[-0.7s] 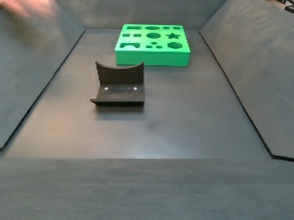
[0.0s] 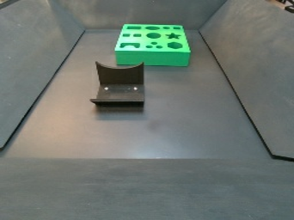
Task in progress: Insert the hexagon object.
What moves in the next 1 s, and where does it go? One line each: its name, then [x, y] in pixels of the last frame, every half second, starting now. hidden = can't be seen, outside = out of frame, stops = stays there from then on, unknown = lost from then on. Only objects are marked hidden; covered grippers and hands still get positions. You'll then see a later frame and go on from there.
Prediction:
red hexagonal peg: hidden [181, 8] [181, 23]

